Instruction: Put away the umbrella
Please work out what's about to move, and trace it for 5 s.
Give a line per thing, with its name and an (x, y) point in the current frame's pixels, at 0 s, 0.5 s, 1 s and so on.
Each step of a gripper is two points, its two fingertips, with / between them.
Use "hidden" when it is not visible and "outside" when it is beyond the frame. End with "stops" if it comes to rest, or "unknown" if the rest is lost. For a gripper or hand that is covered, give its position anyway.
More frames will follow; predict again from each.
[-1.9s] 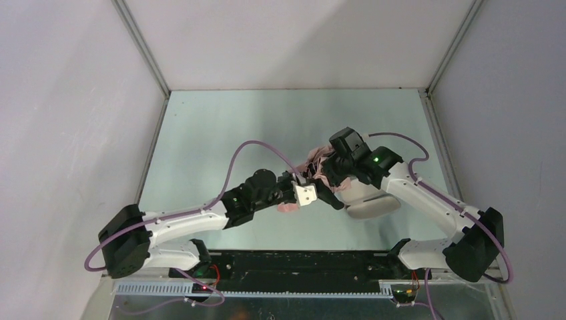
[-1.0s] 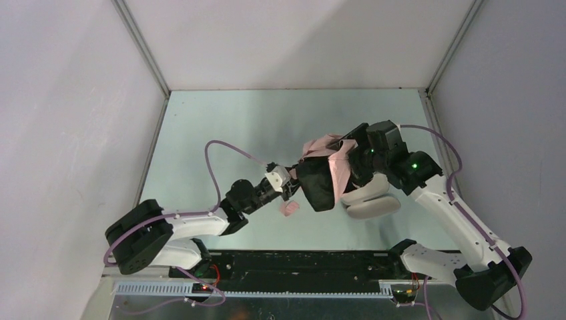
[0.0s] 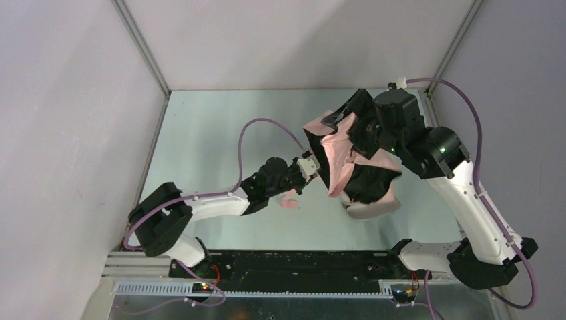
pink and black folding umbrella: (350, 161) (354, 169) (357, 169) (361, 166) (353, 163) (337, 159) (299, 149) (293, 152) (293, 149) (296, 147) (300, 152)
robot's left gripper: (319, 174)/(319, 174) (318, 174)/(318, 174) (325, 184)/(325, 184) (327, 188)/(327, 188) (314, 184)/(314, 184) (298, 174)/(298, 174) (297, 174)/(297, 174) (294, 182)/(294, 182) (289, 176)/(289, 176) (294, 176)/(294, 176) (303, 180)/(303, 180)
robot's right gripper: (324, 121)/(346, 140) (340, 135)/(360, 151) (337, 125)/(359, 131) (355, 99)/(376, 105) (375, 109)/(399, 113) (385, 120)/(411, 130) (381, 123)/(403, 135) (321, 146)/(340, 149) (324, 136)/(339, 137) (335, 161)/(348, 178) (315, 166)/(320, 188)

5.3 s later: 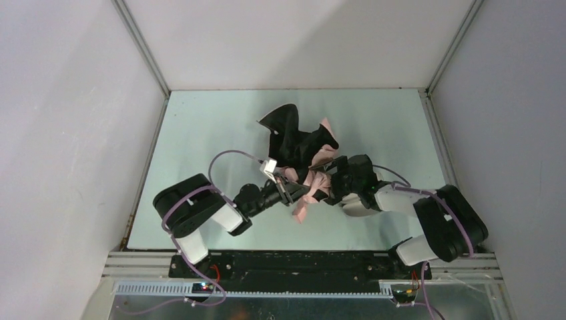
pink and black folding umbrella: (302, 155) (299, 150) (297, 151) (298, 160) (298, 164) (294, 163) (289, 166) (290, 170) (296, 174) stops
robot's left gripper: (311, 187)/(311, 187) (302, 190)/(313, 199) (247, 160)/(269, 160) (252, 154)/(274, 151) (282, 167)/(285, 167) (288, 178)/(297, 178) (257, 157)/(277, 156) (274, 166)/(283, 165) (279, 172)/(286, 171) (275, 173)/(285, 172) (260, 169)/(276, 168)
robot's right gripper: (311, 169)/(315, 192) (313, 173)/(313, 174) (324, 171)/(325, 171) (327, 172)/(328, 172) (311, 162)/(312, 163) (302, 155)/(317, 159) (300, 159)/(318, 159) (285, 165)/(300, 169) (292, 163)/(312, 168) (330, 157)/(348, 165) (324, 166)/(340, 171)

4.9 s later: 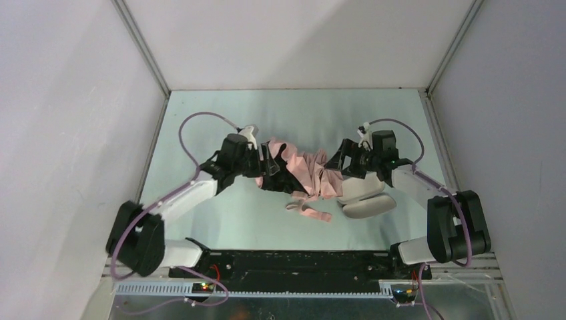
pink and black folding umbrella: (299, 171) (299, 172) (299, 174) (301, 177) (307, 184) (312, 180) (328, 170) (333, 171) (337, 171) (340, 178) (338, 186)
robot's left gripper: (263, 169)/(278, 168) (263, 160)/(280, 158) (283, 171)/(285, 170) (302, 175)/(302, 175) (310, 187)/(310, 187) (297, 187)/(306, 185) (295, 194)/(305, 201) (315, 196)/(324, 206) (324, 204)/(324, 204) (293, 183)/(293, 183) (290, 180)/(290, 180)
robot's right gripper: (325, 166)/(340, 172) (321, 170)/(338, 175) (300, 169)/(314, 175) (293, 170)/(305, 177) (298, 181)/(303, 184) (309, 173)/(313, 175) (326, 159)/(331, 161) (329, 160)/(335, 162) (335, 160)/(340, 163) (333, 169)/(339, 170) (333, 176)/(338, 178)

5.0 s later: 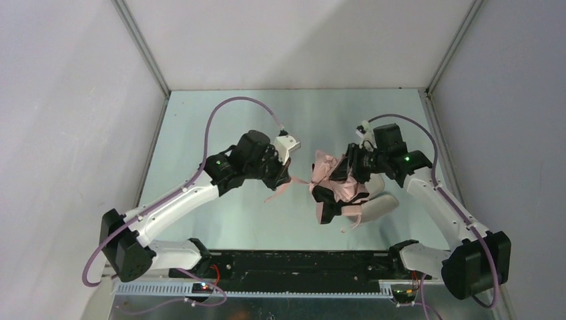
pink and black folding umbrella: (338, 187) (337, 180) (338, 166) (342, 153) (341, 150) (338, 146) (337, 139) (346, 129) (346, 123) (342, 127) (338, 131)
robot's left gripper: (290, 179)/(290, 179) (304, 185)/(304, 185) (306, 175)/(308, 177) (291, 167)/(301, 177) (294, 161)/(306, 172) (316, 159)/(316, 160) (343, 168)/(343, 168) (334, 168)/(340, 176) (294, 168)/(313, 185) (291, 149)/(312, 162) (301, 143)/(322, 155)
robot's right gripper: (331, 177)/(336, 179) (332, 169)/(334, 173) (334, 150)/(334, 156) (349, 139)/(347, 146) (348, 137)/(345, 144) (346, 136)/(343, 143) (344, 121)/(339, 128) (360, 114)/(355, 119) (358, 109)/(355, 114) (350, 109)/(347, 113) (344, 115)/(341, 119)

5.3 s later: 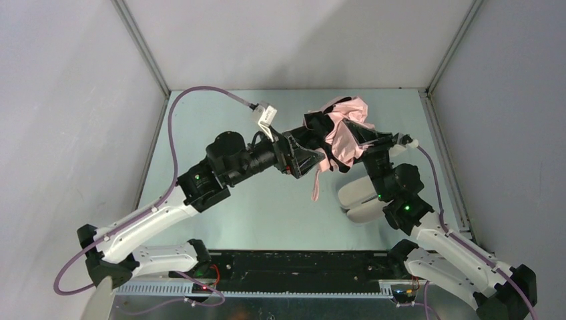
pink and black folding umbrella: (336, 133) (331, 139) (328, 139) (311, 129) (306, 131) (305, 135) (308, 136) (312, 135) (314, 133) (313, 132) (309, 128)
robot's left gripper: (305, 143)/(324, 154) (318, 150)/(337, 158) (324, 153)/(330, 156) (300, 141)/(305, 143) (294, 144)/(299, 146) (293, 150)/(297, 151) (292, 152)/(295, 153) (294, 152)/(296, 153) (296, 150)/(297, 151) (296, 149)/(296, 150) (290, 142)/(291, 143)
robot's right gripper: (344, 120)/(340, 124) (335, 126)/(332, 130) (333, 127)/(330, 132) (341, 124)/(330, 142) (366, 129)/(366, 140) (346, 158)/(359, 157) (312, 173)/(319, 159) (291, 166)/(293, 147) (286, 159)/(286, 143) (283, 151)/(283, 149) (299, 154)/(299, 154)

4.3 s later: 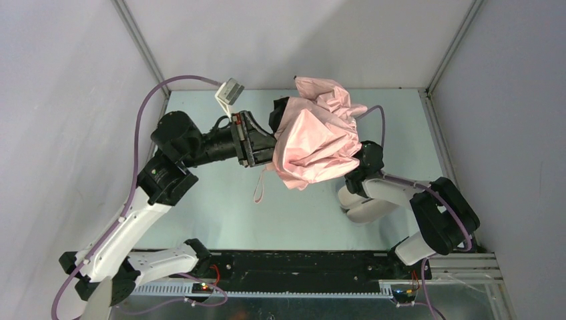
pink and black folding umbrella: (315, 133) (310, 129) (306, 126) (306, 131) (313, 141) (320, 154) (325, 167) (324, 173) (325, 186) (324, 195) (324, 195)
beige clamshell case: (368, 198) (368, 198) (368, 198) (368, 198) (368, 198) (368, 198) (368, 198) (368, 198) (367, 195) (355, 183) (355, 181)
robot's left gripper: (296, 149)/(297, 150) (293, 146)/(293, 147) (287, 132)/(289, 132) (287, 142)/(292, 144) (301, 152)/(305, 158) (305, 164)/(309, 171) (312, 178)/(314, 185) (311, 182)/(312, 190) (316, 197)/(317, 203) (320, 210)/(320, 215) (321, 210)/(321, 215)
robot's right gripper: (283, 155)/(283, 144) (292, 152)/(292, 152) (298, 183)/(298, 183) (314, 187)/(314, 187) (322, 135)/(322, 135) (322, 137)/(322, 137) (325, 154)/(325, 154) (318, 157)/(318, 157) (317, 175)/(317, 175) (309, 199)/(309, 199) (313, 193)/(313, 193)

